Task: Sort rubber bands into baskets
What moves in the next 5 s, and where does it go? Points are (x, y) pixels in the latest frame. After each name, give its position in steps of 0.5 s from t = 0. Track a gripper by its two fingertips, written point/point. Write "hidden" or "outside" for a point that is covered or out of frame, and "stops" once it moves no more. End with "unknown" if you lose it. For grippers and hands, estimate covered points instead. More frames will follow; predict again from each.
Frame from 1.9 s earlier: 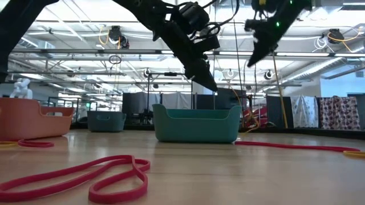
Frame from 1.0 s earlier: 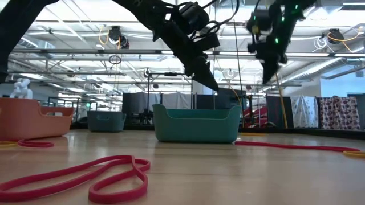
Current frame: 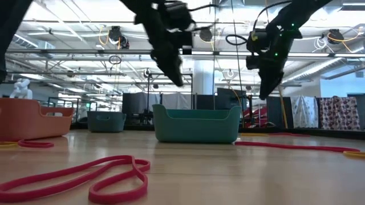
yellow rubber band: (252, 134) (252, 134) (242, 116) (232, 98) (222, 80) (217, 77) (202, 79) (166, 74) (94, 70) (57, 79) (50, 84)
robot's left gripper: (182, 88)/(180, 88) (172, 66)/(169, 61) (175, 67)/(170, 62) (184, 59)/(181, 53) (212, 62)/(216, 58) (219, 62)/(222, 59) (219, 61)/(219, 61) (170, 56)/(170, 56) (98, 59)/(98, 59) (50, 76)/(50, 76) (45, 83)/(44, 81)
robot's right gripper: (260, 99)/(262, 101) (255, 125)/(252, 125) (250, 139)/(247, 138) (230, 96)/(230, 96) (214, 56)/(214, 56) (213, 54)/(213, 54) (212, 57)/(211, 58) (225, 78)/(222, 81) (222, 78)/(218, 83) (224, 68)/(218, 75) (231, 65)/(222, 73)

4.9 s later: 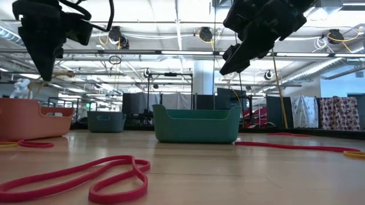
yellow rubber band: hidden hidden hidden hidden hidden hidden hidden hidden hidden (56, 63) (36, 69)
robot's left gripper: (48, 81)/(47, 80) (32, 86)/(31, 84) (69, 86)/(66, 85) (164, 94)/(163, 94) (171, 120)/(170, 120) (173, 132)/(172, 132) (165, 138)/(164, 138) (161, 118)/(161, 118) (127, 64)/(127, 64) (65, 43)/(65, 43) (43, 42)/(43, 42)
robot's right gripper: (229, 65)/(221, 73) (239, 74)/(229, 81) (233, 71)/(223, 77) (242, 84)/(231, 89) (252, 104)/(241, 107) (250, 110)/(241, 112) (252, 117)/(244, 120) (247, 113)/(242, 118) (250, 111)/(243, 116) (246, 106)/(237, 110) (243, 103)/(234, 107)

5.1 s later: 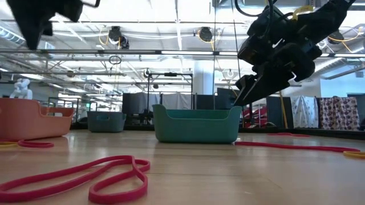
yellow rubber band: (31, 71) (33, 93) (27, 100) hidden hidden hidden hidden hidden hidden hidden hidden
yellow rubber band: (356, 154) (356, 154) (356, 154) (356, 154) (356, 154) (356, 154) (356, 154) (356, 154) (355, 155) (347, 88) (290, 45)
robot's left gripper: (33, 49)/(33, 49) (37, 75)/(37, 75) (27, 82)/(27, 82) (25, 81)/(25, 80) (34, 86)/(32, 80) (142, 35)/(138, 28) (194, 55)/(190, 53) (193, 52)/(186, 49) (194, 56)/(188, 53) (192, 48)/(184, 44) (211, 41)/(204, 37)
robot's right gripper: (243, 103)/(234, 107) (243, 103)/(234, 107) (243, 103)/(234, 107) (244, 103)/(235, 107) (245, 105)/(236, 108) (264, 97)/(255, 109) (352, 100)/(342, 113) outside outside (320, 78)/(320, 78) (273, 19)/(273, 19)

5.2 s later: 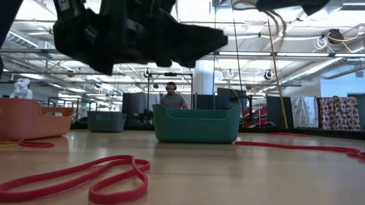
yellow rubber band: (267, 27) (251, 43) (239, 55) (238, 56) (207, 90) (107, 94) (53, 101) (48, 110) (50, 111) (44, 111) (39, 110)
robot's left gripper: (226, 38)/(220, 33) (248, 35)/(246, 31) (248, 45)/(245, 42) (247, 50)/(247, 50) (224, 71)/(224, 71) (102, 71)/(102, 71) (34, 97)/(34, 97) (49, 100)/(49, 100) (18, 103)/(18, 103) (23, 105)/(23, 105) (14, 110)/(6, 109)
robot's right gripper: (258, 9)/(258, 9) (230, 20)/(230, 20) (221, 30)/(221, 30) (221, 31)/(221, 31) (231, 45)/(229, 49) (226, 62)/(225, 64) (224, 67)/(224, 68) (220, 60)/(220, 63) stops

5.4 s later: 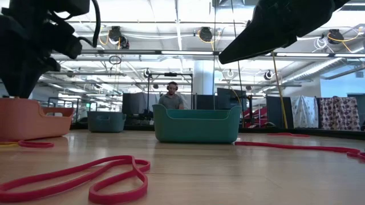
yellow rubber band: (34, 109) (42, 112) (49, 114) (54, 115) stops
yellow rubber band: (7, 145) (7, 145) (7, 145) (7, 145) (7, 145) (7, 145) (4, 145) (17, 107) (29, 78) (38, 63) (34, 86)
robot's left gripper: (23, 99)/(13, 96) (39, 92)/(30, 88) (56, 24)/(32, 0) outside outside outside outside (4, 57)/(3, 57) (23, 35)/(23, 35) (51, 26)/(51, 26) (44, 59)/(44, 59)

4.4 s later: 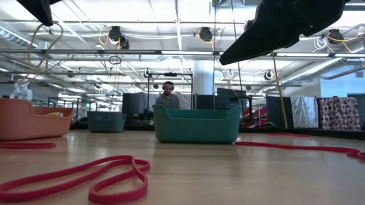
yellow rubber band: (39, 58) (35, 82) (35, 101) (57, 114) (57, 114) (57, 114) (57, 114) hidden (57, 114) stops
red rubber band: (83, 179) (83, 179) (83, 179) (83, 179) (83, 179) (83, 179) (83, 179) (83, 179) (94, 169) (119, 100) (121, 84)
robot's left gripper: (50, 26)/(50, 26) (47, 53)/(47, 53) (42, 77)/(42, 77) (49, 78)/(45, 79) (72, 34)/(63, 28) (93, 80)/(79, 78) (149, 113)/(110, 114) (152, 166)/(109, 179) (135, 166)/(134, 167) (138, 58)/(138, 58) (121, 72)/(121, 72)
robot's right gripper: (222, 61)/(220, 63) (222, 61)/(220, 64) (222, 61)/(220, 63) (222, 61)/(220, 63) (222, 61)/(220, 63) (222, 61)/(220, 64) (225, 60)/(222, 65) (228, 63)/(226, 69) (243, 74)/(238, 81) (246, 80)/(239, 83) (292, 124)/(278, 117)

